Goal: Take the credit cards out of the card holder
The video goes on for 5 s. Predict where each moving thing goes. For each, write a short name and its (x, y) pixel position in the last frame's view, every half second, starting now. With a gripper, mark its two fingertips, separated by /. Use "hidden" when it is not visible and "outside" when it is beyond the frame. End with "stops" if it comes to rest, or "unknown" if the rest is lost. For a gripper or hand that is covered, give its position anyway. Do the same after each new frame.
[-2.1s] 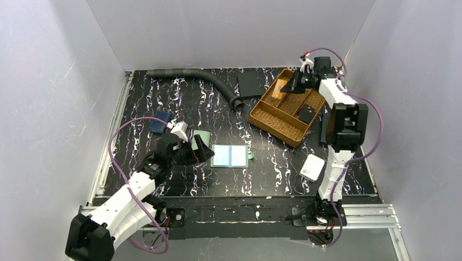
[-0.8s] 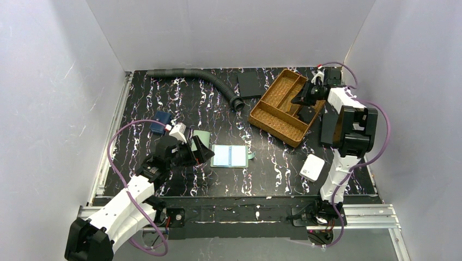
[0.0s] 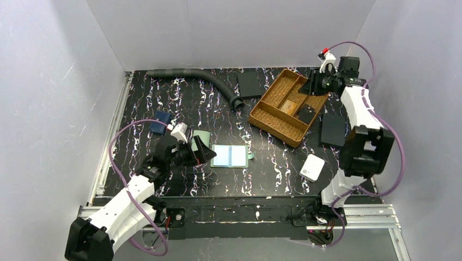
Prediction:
left gripper: (217, 154)/(211, 150) (222, 161)/(216, 154) (222, 165)/(217, 156) (225, 163)/(220, 156) (226, 163)/(220, 156) (226, 163)/(220, 156) (225, 161)/(220, 155) (228, 160)/(222, 154) (232, 158)/(227, 152) stops
right gripper: (298, 92)/(303, 87) (282, 122)/(286, 116) (261, 158)/(262, 148) (257, 158)/(259, 149) (255, 157)/(256, 148) (253, 157)/(255, 150) (253, 154)/(254, 150) (250, 152)/(251, 149) (247, 150)/(248, 148) stops

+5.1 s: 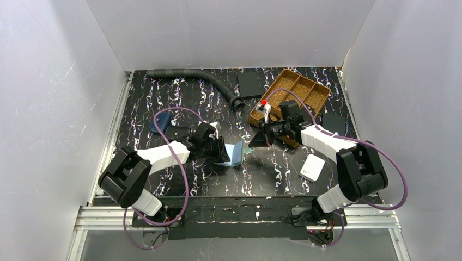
green card holder with pale blue sleeves: (230, 154) (235, 153) (239, 152) (242, 152) stops
left gripper: (231, 161)/(227, 155) (228, 161)/(225, 155) (228, 163)/(223, 156) (231, 160)/(225, 154) (230, 158)/(225, 153) (222, 147)/(216, 142) (212, 141)/(205, 135) (204, 139)/(197, 134) (204, 133)/(197, 128) (209, 129)/(202, 124) (210, 130)/(203, 125)
right gripper: (248, 146)/(250, 144) (255, 146)/(256, 144) (261, 146)/(262, 144) (264, 145)/(265, 142) (268, 144)/(268, 139) (282, 135)/(285, 129) (293, 122)/(298, 117) (297, 109)/(303, 105) (304, 98)/(310, 94) (311, 92)/(318, 88) (315, 91)/(321, 87)

